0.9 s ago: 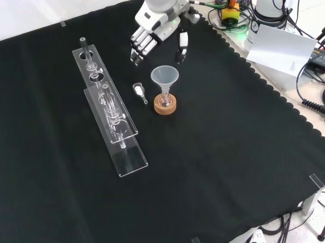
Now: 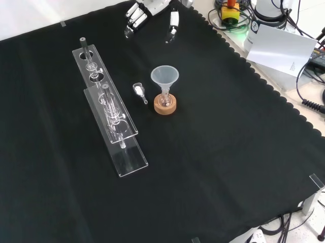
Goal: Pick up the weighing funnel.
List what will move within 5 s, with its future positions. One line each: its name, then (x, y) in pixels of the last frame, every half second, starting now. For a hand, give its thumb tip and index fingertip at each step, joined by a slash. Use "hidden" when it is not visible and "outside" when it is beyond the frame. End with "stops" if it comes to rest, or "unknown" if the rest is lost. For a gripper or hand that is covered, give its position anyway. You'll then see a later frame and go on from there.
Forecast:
white five-fingered robot hand: (168, 42)/(127, 37) (162, 51)/(125, 49) (156, 60)/(122, 61) (153, 66)/(121, 69) (151, 73)/(120, 77) (149, 79)/(120, 84) (149, 83)/(121, 89) (149, 86)/(122, 92) (149, 88)/(123, 94) stops

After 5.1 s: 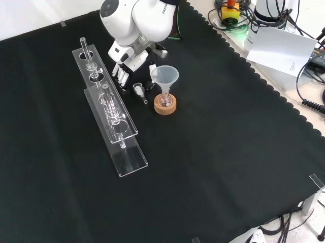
small glass weighing funnel: (140, 92) (140, 92) (140, 92) (140, 92) (139, 91) (139, 91) (139, 81) (140, 69) (140, 52) (143, 39) (145, 34)
white five-fingered robot hand: (147, 89)/(125, 93) (148, 90)/(124, 95) (148, 90)/(124, 95) (147, 90)/(126, 94) (147, 90)/(129, 92) (147, 90)/(131, 91) (146, 80)/(130, 80) (148, 68)/(132, 67) (148, 53)/(132, 50) (151, 41)/(134, 37) (153, 35)/(136, 31)

